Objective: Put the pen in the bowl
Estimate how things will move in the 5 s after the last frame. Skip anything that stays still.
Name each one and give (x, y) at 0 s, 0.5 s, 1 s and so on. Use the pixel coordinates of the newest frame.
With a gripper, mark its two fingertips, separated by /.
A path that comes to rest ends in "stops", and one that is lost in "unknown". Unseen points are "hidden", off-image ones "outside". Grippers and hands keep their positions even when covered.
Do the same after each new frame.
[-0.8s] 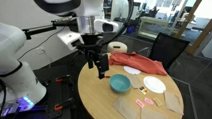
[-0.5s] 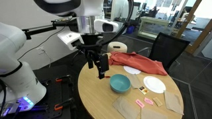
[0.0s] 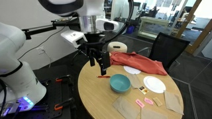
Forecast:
red pen: (104, 77) (104, 77) (104, 77) (104, 77) (104, 77) (104, 77) (104, 77) (104, 76) (105, 73) (110, 68) (116, 67)
gripper: (104, 74)/(94, 66) (106, 61)/(98, 56) (104, 64)/(99, 59) (106, 71)/(103, 65) (107, 74)/(104, 68) (107, 77)/(104, 71) (107, 80)/(105, 75) (107, 78)/(107, 76) (109, 73)/(108, 73) (114, 65)/(113, 64) (121, 66)/(120, 65)

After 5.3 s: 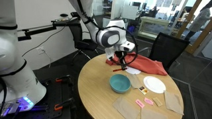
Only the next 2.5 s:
red pen: (119, 70) (119, 74) (120, 76) (121, 78) (121, 81) (120, 84)
gripper: (124, 70)/(123, 69) (124, 74)/(123, 73) (124, 82)/(124, 81) (127, 83)/(126, 82) (125, 81)/(125, 79) (125, 81)/(123, 75)

